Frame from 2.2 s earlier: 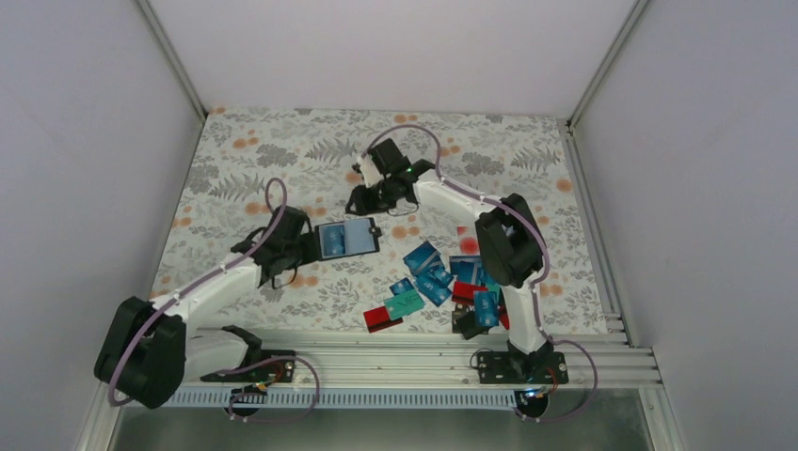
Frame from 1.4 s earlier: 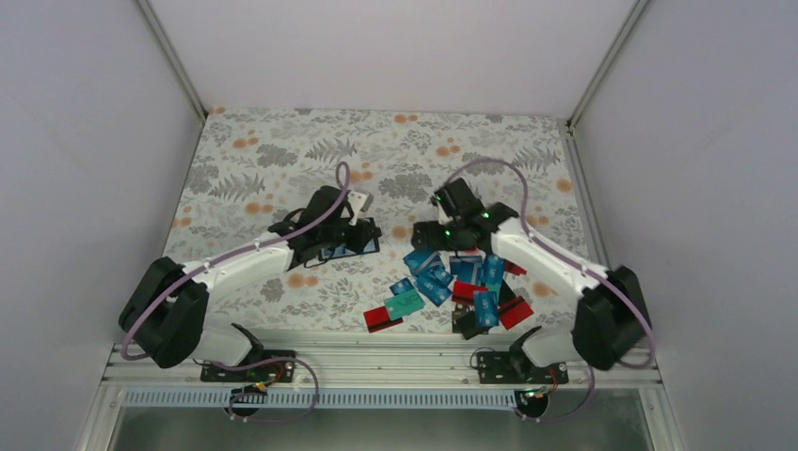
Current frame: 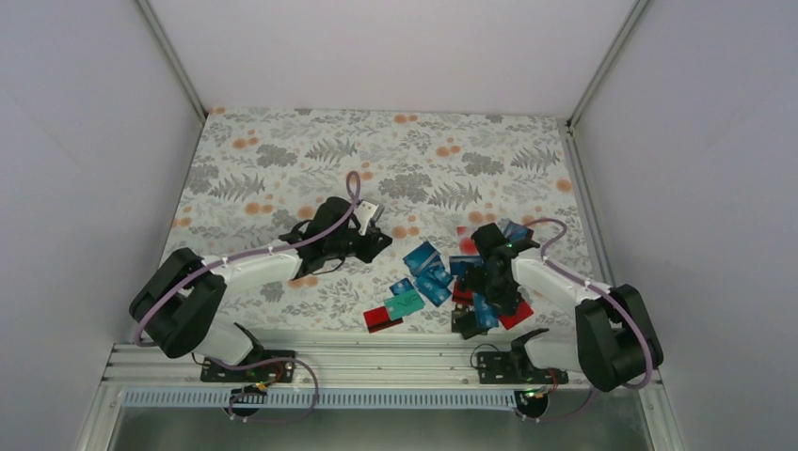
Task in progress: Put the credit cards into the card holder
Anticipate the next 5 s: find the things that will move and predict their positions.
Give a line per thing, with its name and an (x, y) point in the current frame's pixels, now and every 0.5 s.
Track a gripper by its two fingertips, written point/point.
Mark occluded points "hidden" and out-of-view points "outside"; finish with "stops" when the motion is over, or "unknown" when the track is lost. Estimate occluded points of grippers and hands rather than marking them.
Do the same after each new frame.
black VIP card: (471, 324) (440, 328) (417, 321) (410, 317) (409, 319) (409, 321) (408, 323) (405, 322) (399, 321) stops
black patterned card: (463, 318) (435, 315) (422, 309) (419, 306) hidden hidden hidden hidden hidden (419, 309) hidden
red card with black stripe: (469, 294) (445, 282) (418, 264) (410, 258) stops
blue card with stripe: (421, 258) (421, 255) (403, 238) (397, 230) stops
blue card: (433, 288) (422, 287) (399, 271) (391, 262) stops
blue card: (485, 310) (450, 308) (419, 294) (407, 287) (408, 288) (412, 291) (412, 292) (409, 292) (402, 289) (393, 289) (393, 290)
blue card with stripe: (465, 267) (463, 265) hidden hidden (431, 258) stops
robot's left gripper: (389, 239)/(391, 240) (389, 239)/(390, 240) (379, 244)/(380, 245) (394, 272)/(395, 274) (402, 315)/(403, 317) (409, 322)/(410, 322) (409, 326)/(410, 327) (411, 328)/(412, 328) (409, 323)/(410, 323) (389, 306)/(389, 306) (381, 314)/(382, 315)
robot's right gripper: (464, 292)/(498, 311) (440, 291)/(461, 302) (394, 264)/(423, 276) (409, 289)/(441, 299) (404, 320)/(432, 333) (412, 330)/(431, 343) (407, 331)/(417, 338) (414, 324)/(420, 329) (406, 310)/(410, 313) (397, 295)/(406, 298) (404, 330)/(423, 338)

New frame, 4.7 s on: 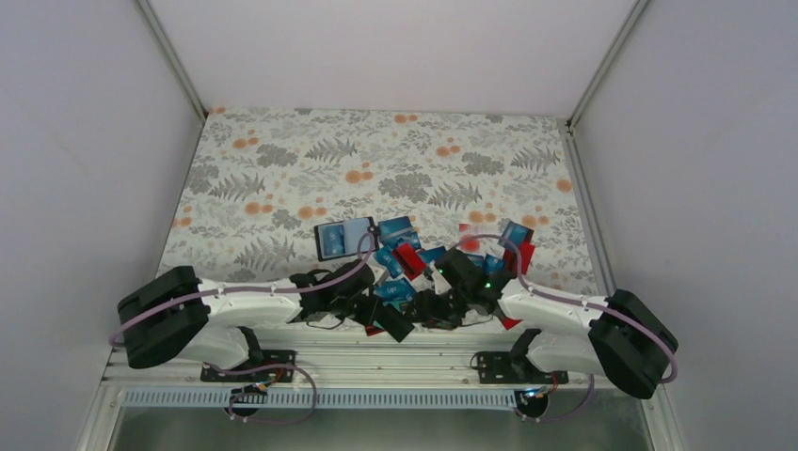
black VIP card: (394, 323) (394, 323) (395, 321) (399, 308) (403, 239) (398, 199) (391, 200) (385, 208) (380, 216) stops
robot's left gripper: (383, 311)/(384, 311) (382, 314)/(383, 314) (391, 317)/(391, 318) (391, 305)/(392, 306) (364, 252)/(367, 253) (342, 185)/(347, 187) (353, 191)/(354, 200) stops
robot's right gripper: (403, 319)/(422, 325) (399, 334)/(418, 343) (395, 332)/(408, 340) (401, 319)/(402, 320) (409, 258)/(410, 258) (408, 208)/(409, 208) (405, 216)/(405, 216) (396, 225)/(396, 224) (394, 230)/(393, 229) stops

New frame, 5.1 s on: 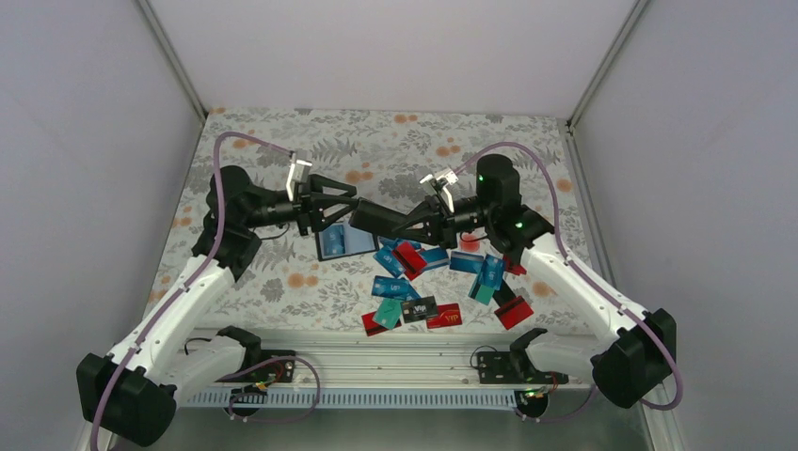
black VIP card: (377, 219) (376, 212) (386, 214) (399, 216) (394, 192) (391, 189) (390, 204) (388, 216) (386, 214) (383, 189) (380, 186)
robot's left gripper: (355, 191)/(357, 203) (359, 204)/(359, 212) (370, 206)/(370, 206) (394, 216)/(394, 216) (389, 184)/(390, 184) (385, 169)/(386, 169) (383, 203)/(383, 203) (383, 215)/(383, 215) (371, 202)/(381, 212) (367, 184)/(372, 192) (376, 185)/(377, 190)
robot's right gripper: (392, 233)/(392, 232) (390, 230)/(390, 229) (387, 225)/(389, 222) (413, 236)/(420, 238) (407, 219)/(424, 221) (409, 203)/(419, 195) (406, 221)/(409, 209) (391, 237)/(390, 233) (384, 229)/(384, 229) (381, 202)/(381, 201) (379, 200)/(379, 200)

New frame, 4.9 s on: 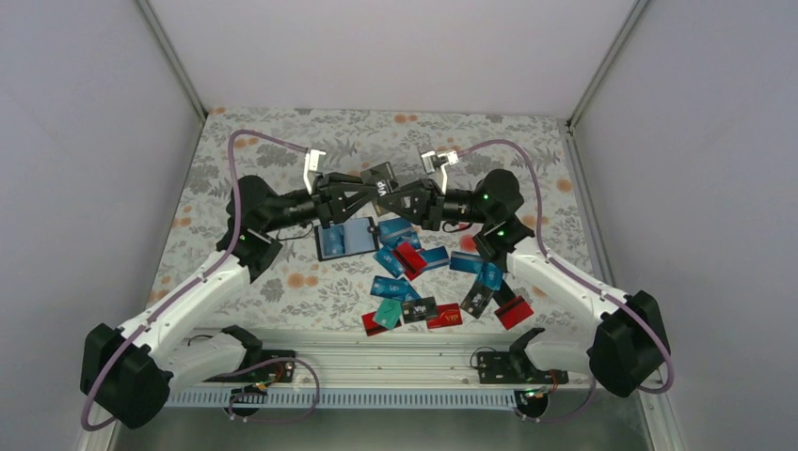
black VIP card: (382, 187) (366, 177) (323, 188) (321, 211) (323, 226) (330, 229) (334, 232) (336, 233) stops
robot's left gripper: (375, 184)/(376, 190) (374, 184)/(374, 184) (317, 191)/(318, 191) (312, 220)/(313, 220) (322, 226)/(322, 226) (329, 228)/(330, 228) (331, 229)/(331, 229) (335, 232)/(336, 232) (339, 232)/(339, 231) stops
robot's right gripper: (379, 200)/(379, 199) (376, 204)/(375, 195) (350, 212)/(362, 209) (356, 231)/(369, 230) (371, 226)/(379, 226) stops

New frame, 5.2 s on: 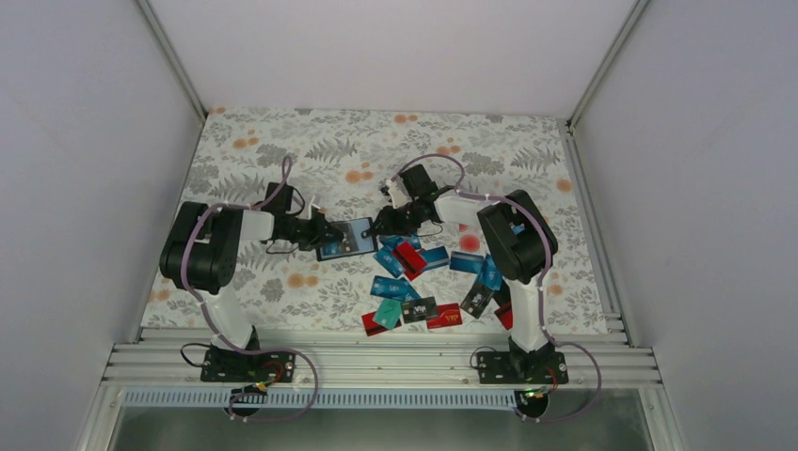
robot's left gripper: (342, 237)/(343, 236) (348, 236)/(349, 235) (359, 234)/(359, 233) (354, 235)/(364, 230) (344, 235)/(364, 229) (331, 239)/(359, 234) (336, 235)/(365, 232) (330, 235)/(360, 231) (334, 239)/(364, 236) (334, 241)/(364, 238) (341, 239)/(371, 237)

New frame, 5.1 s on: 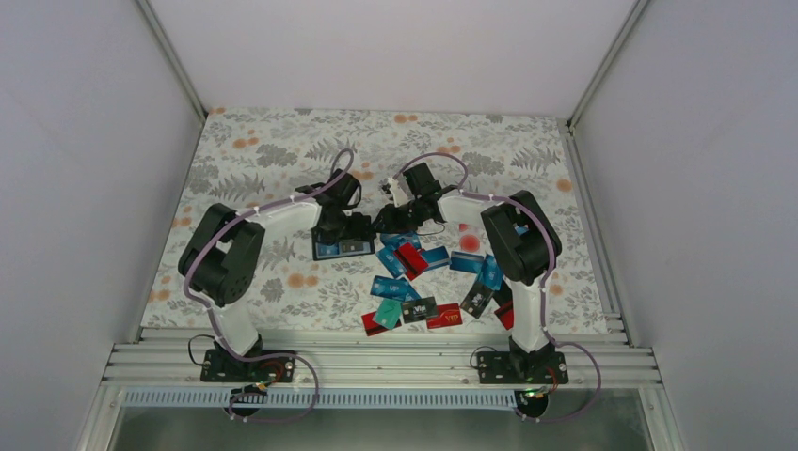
robot's left gripper: (341, 239)/(371, 237) (334, 231)/(353, 231) (339, 234)/(342, 234) (340, 236)/(340, 236) (340, 236)/(341, 236) (336, 233)/(337, 233) (342, 235)/(343, 235) (343, 237)/(344, 237) (343, 237)/(344, 237) (330, 233)/(331, 233) (305, 229)/(306, 229)
robot's right gripper: (371, 229)/(376, 230) (365, 230)/(373, 230) (348, 251)/(355, 250) (353, 244)/(360, 243) (362, 237)/(369, 237) (362, 236)/(369, 236) (362, 236)/(369, 236) (361, 237)/(369, 237) (356, 236)/(365, 236) (347, 231)/(356, 231) (320, 235)/(329, 235)

